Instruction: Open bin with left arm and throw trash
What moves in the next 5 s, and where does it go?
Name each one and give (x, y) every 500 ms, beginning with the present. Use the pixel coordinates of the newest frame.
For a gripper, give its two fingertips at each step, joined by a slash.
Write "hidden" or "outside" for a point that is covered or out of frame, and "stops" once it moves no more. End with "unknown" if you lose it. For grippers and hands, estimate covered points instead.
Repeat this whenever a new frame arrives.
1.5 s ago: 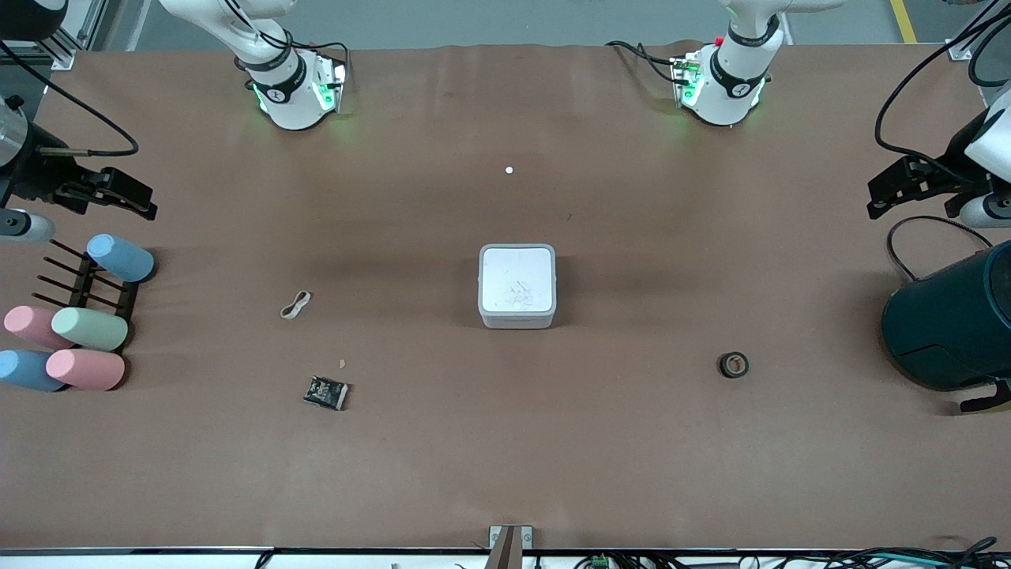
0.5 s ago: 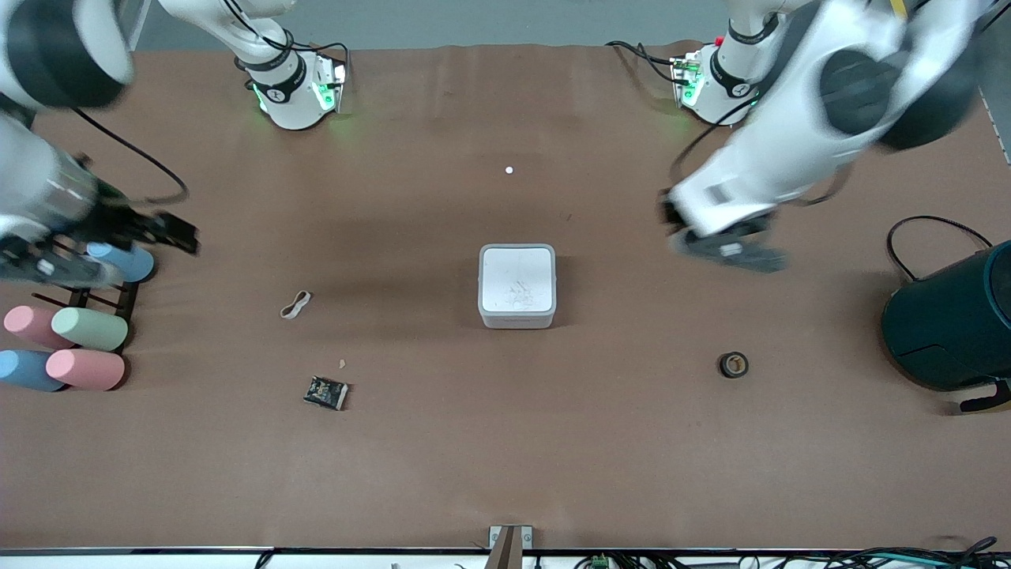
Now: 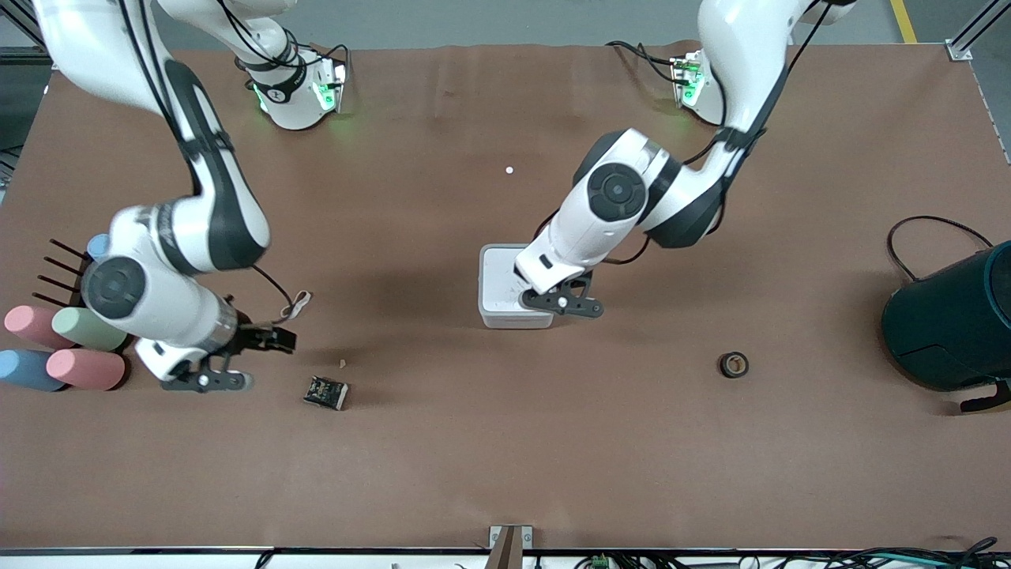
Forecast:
small black packet: (327, 394) (327, 394) (327, 394) (327, 395) (327, 396) (340, 387) (427, 330) (488, 294) (504, 283) stops
robot's left gripper: (539, 285)/(539, 286) (515, 298)/(515, 298) (560, 293)/(560, 293) (690, 335)/(706, 339) (716, 353)/(759, 367) (717, 353)/(757, 366) (721, 358)/(744, 366) (715, 361)/(738, 369) (710, 356)/(731, 363) (669, 337)/(692, 341) (604, 315)/(628, 316)
robot's right gripper: (237, 347)/(285, 346) (282, 374)/(325, 376) (302, 381)/(342, 386) (307, 382)/(346, 390) (319, 392)/(339, 397) (330, 382)/(348, 388) (412, 320)/(433, 328) (475, 297)/(497, 301) (489, 281)/(508, 282) (490, 271)/(511, 272) (478, 267)/(523, 268)

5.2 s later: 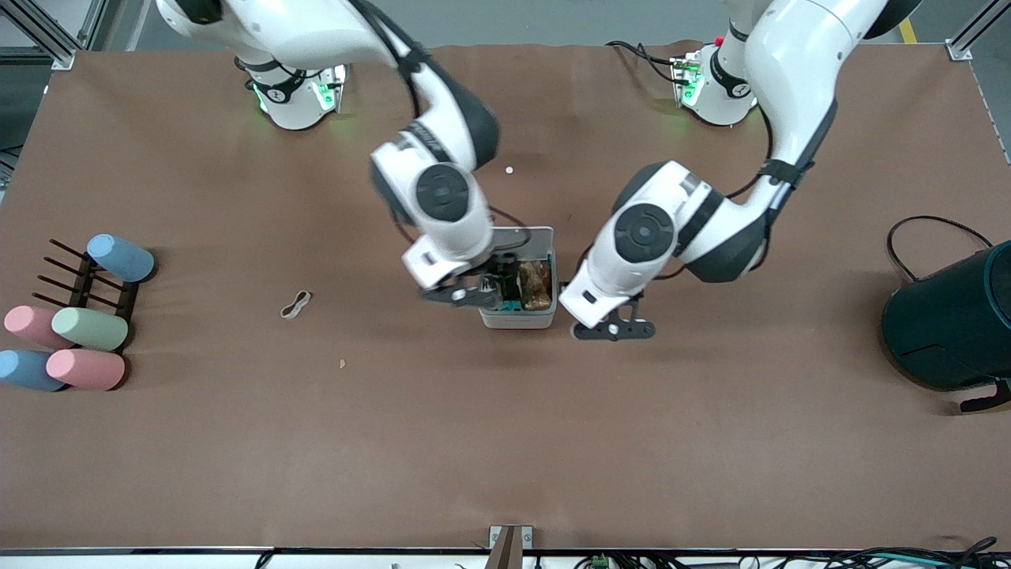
small white looped strip: (295, 305) (295, 305) (295, 305) (295, 305) (294, 305) (297, 316) (357, 320) (451, 302) (501, 287) stops
robot's left gripper: (579, 303)/(602, 303) (538, 280)/(561, 279) (530, 286)/(552, 285) (549, 316)/(596, 311) (672, 313)/(729, 306) (832, 223)/(902, 224) (855, 214)/(925, 216) (864, 215)/(935, 217) stops
robot's right gripper: (457, 271)/(502, 276) (271, 315)/(316, 323) (242, 318)/(280, 330) (279, 289)/(311, 305) (288, 291)/(305, 300) (293, 306)/(295, 308) (349, 322)/(351, 324) (468, 292)/(470, 294) (495, 284)/(498, 285) (505, 282)/(512, 286) (492, 274)/(520, 290)

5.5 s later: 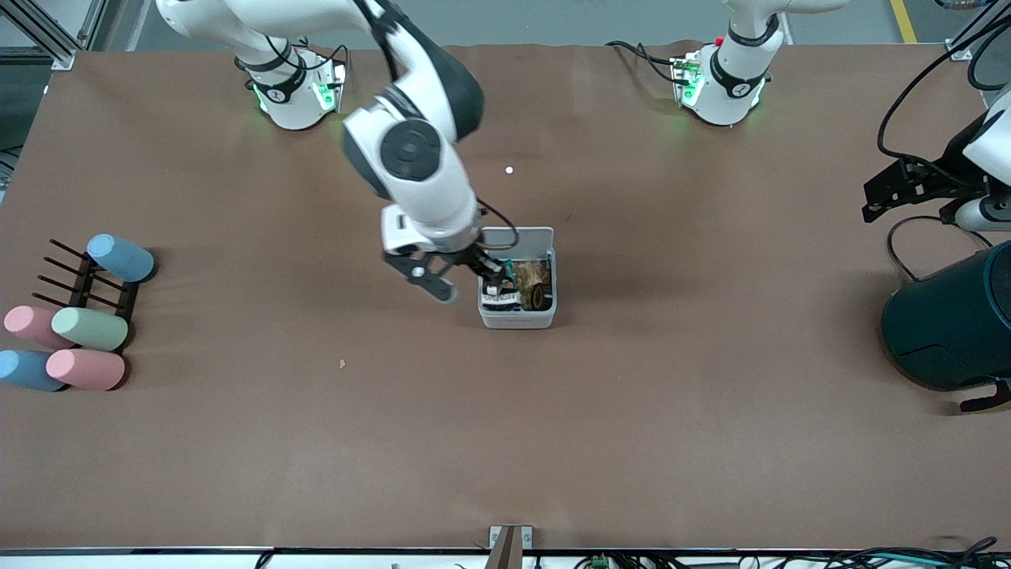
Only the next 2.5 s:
robot's right gripper: (461, 262)/(492, 282) (261, 228)/(299, 246) (90, 180)/(142, 183) (44, 175)/(112, 167) (48, 189)/(118, 180) (52, 198)/(121, 189)

